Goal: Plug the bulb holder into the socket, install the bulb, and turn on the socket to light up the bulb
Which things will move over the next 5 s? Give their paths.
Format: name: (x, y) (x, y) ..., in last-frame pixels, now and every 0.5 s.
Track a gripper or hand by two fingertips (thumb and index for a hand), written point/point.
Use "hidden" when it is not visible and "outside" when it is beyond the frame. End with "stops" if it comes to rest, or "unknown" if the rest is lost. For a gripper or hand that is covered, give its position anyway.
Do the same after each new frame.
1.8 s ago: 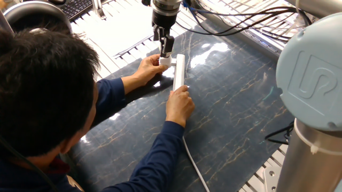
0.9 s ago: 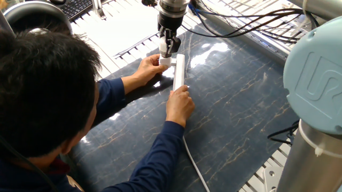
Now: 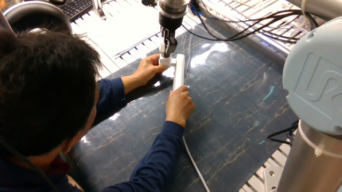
gripper: (167, 53)/(167, 53) (169, 58)/(169, 57) (165, 57)/(166, 57) (166, 57)/(168, 56) (159, 57)/(172, 52) (155, 55)/(169, 47) (158, 52)/(169, 42) (160, 52)/(167, 40) (162, 53)/(163, 39) (162, 57)/(160, 45) (164, 56)/(159, 44)

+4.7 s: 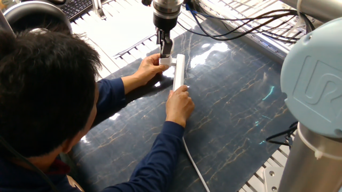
gripper: (163, 57)/(159, 45) (165, 55)/(159, 43) (166, 55)/(159, 43) (167, 58)/(160, 46) (167, 56)/(163, 49) (165, 53)/(165, 53) (169, 56)/(169, 55) (170, 58)/(170, 58) (168, 57)/(168, 57) (165, 57)/(166, 57) (156, 57)/(170, 52)

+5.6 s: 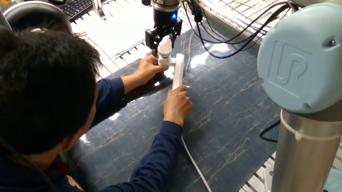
white light bulb: (166, 46) (167, 46) (168, 46) (167, 46) (167, 46) (177, 45) (191, 43) (198, 42) (200, 42) stops
white bulb holder: (166, 61) (167, 61) (167, 60) (167, 60) (168, 60) (176, 59) (190, 58) (196, 57) (198, 57) stops
white power strip: (177, 80) (178, 80) (178, 80) (178, 80) (178, 80) (184, 80) (195, 79) (201, 77) stops
hand on the left: (168, 67)/(159, 56) (169, 67)/(161, 54) (169, 67)/(162, 54) (169, 67)/(162, 54) (169, 66)/(162, 54) (165, 72)/(161, 60) (157, 82)/(158, 70) (159, 98)/(167, 86) (157, 110)/(164, 101) (155, 121)/(158, 114) (154, 124)/(155, 120)
hand on the right: (169, 91)/(185, 86) (169, 89)/(184, 86) (169, 89)/(184, 86) (170, 89)/(184, 86) (169, 89)/(184, 85) (174, 88)/(189, 83) (184, 87)/(198, 82) (190, 85)/(203, 79) (192, 85)/(205, 80) (193, 85)/(207, 82) (193, 84)/(208, 82)
gripper: (155, 55)/(170, 48) (162, 51)/(173, 41) (163, 51)/(173, 40) (168, 46)/(176, 34) (172, 44)/(180, 33) (177, 45)/(184, 36) (179, 44)/(185, 37) (185, 42)/(187, 39) (186, 43)/(187, 42) (178, 46)/(179, 46) (167, 47)/(167, 47)

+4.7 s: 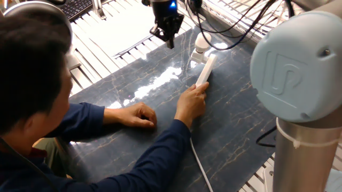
white light bulb: (203, 42) (201, 41) (200, 41) (200, 40) (199, 40) (199, 38) (198, 36) stops
white bulb holder: (199, 57) (199, 56) (198, 55) (198, 55) (197, 54) (197, 53) (197, 50) stops
white power strip: (203, 77) (203, 76) (203, 75) (203, 74) (203, 74) (203, 72) (203, 70) stops
hand on the right: (193, 85)/(208, 83) (193, 83)/(207, 81) (192, 82)/(207, 79) (192, 81)/(207, 79) (191, 81)/(206, 78) (191, 80)/(206, 77) (192, 79)/(206, 74) (192, 78)/(204, 72) (192, 78)/(201, 71) stops
gripper: (171, 47)/(171, 47) (167, 48)/(168, 48) (173, 50)/(173, 50) (179, 52)/(179, 51) (181, 51)/(181, 51) (179, 48)/(179, 48) (181, 47)/(182, 47) (183, 46)/(183, 46) (182, 46)/(182, 45) (187, 44)/(187, 44) (185, 44)/(185, 44)

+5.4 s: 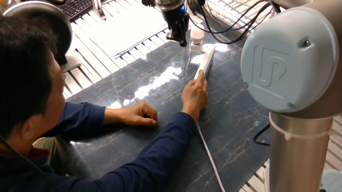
hand on the left: (156, 124)/(157, 119) (156, 123)/(157, 119) (157, 121)/(160, 116) (177, 100)/(188, 84) (168, 112)/(177, 100) (153, 136)/(156, 132) stops
gripper: (184, 45)/(184, 45) (182, 45)/(183, 45) (180, 46)/(180, 45) (177, 46)/(177, 46) (175, 47)/(175, 47) (173, 55)/(173, 54) (175, 63)/(175, 63) (182, 69)/(182, 69) (184, 74)/(184, 74) (186, 79)/(186, 79) (189, 81)/(189, 81)

